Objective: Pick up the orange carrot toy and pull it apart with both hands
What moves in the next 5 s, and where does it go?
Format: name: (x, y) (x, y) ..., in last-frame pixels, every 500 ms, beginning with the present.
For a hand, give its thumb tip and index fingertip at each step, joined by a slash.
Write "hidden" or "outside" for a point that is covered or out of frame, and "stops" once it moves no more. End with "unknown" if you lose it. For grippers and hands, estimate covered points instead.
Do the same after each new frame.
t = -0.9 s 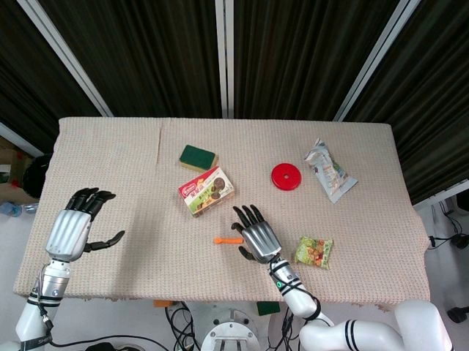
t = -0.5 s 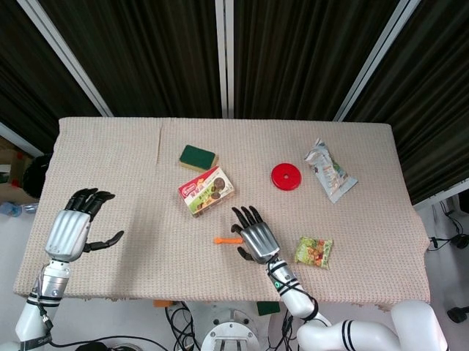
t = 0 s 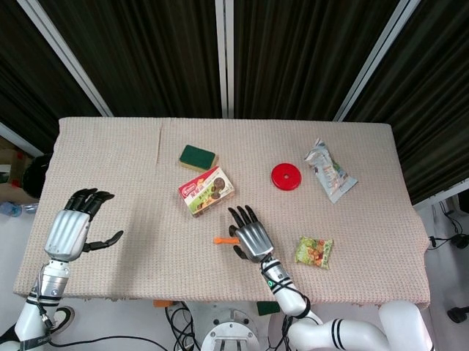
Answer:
orange carrot toy: (229, 241) (229, 241) (231, 239) (232, 228) (224, 212) (213, 206) (210, 207) (209, 207) (208, 209) (206, 210) (204, 210)
left robot hand: (122, 232)/(114, 195) (122, 232)/(114, 196) (123, 232)/(114, 196) (127, 229)/(120, 194) (150, 222)/(149, 188) (179, 220)/(181, 195) (192, 217)/(194, 201) (193, 215)/(195, 203) stops
right robot hand: (234, 246)/(232, 235) (234, 245)/(233, 237) (235, 242)/(235, 236) (235, 232)/(235, 226) (227, 215)/(227, 209) (218, 209)/(217, 203) (214, 209)/(213, 203) (213, 210)/(211, 203) (210, 211)/(208, 204) (206, 212)/(205, 205) (206, 212)/(204, 205)

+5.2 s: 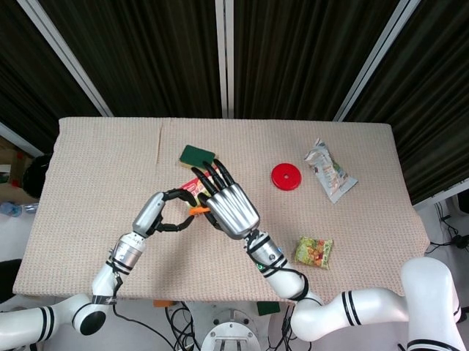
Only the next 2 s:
orange carrot toy: (204, 210) (204, 210) (203, 210) (203, 211) (180, 204)
left robot hand: (193, 216)/(195, 205) (193, 215)/(193, 206) (192, 216)/(191, 208) (191, 217)/(188, 211) (175, 211)/(170, 207)
right robot hand: (206, 213)/(204, 205) (207, 212)/(205, 206) (209, 212)/(207, 205) (212, 212)/(210, 205) (231, 205)/(231, 198)

